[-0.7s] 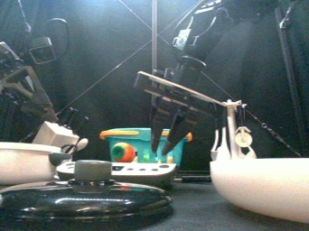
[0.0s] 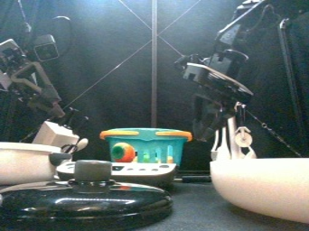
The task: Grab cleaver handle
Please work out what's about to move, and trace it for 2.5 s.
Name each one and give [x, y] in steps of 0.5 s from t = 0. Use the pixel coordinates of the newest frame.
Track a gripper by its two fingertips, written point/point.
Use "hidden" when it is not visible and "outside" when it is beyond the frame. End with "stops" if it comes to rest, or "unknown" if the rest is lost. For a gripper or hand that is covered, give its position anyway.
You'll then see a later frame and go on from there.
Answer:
left gripper: [64, 115]/[60, 117] [70, 104]/[69, 116] [73, 103]/[72, 117] stops
right gripper: [196, 139]/[203, 141] [190, 147]/[199, 151] [189, 154]/[199, 159] [194, 173]/[201, 178] [194, 178]/[199, 184] [197, 180]/[200, 183]

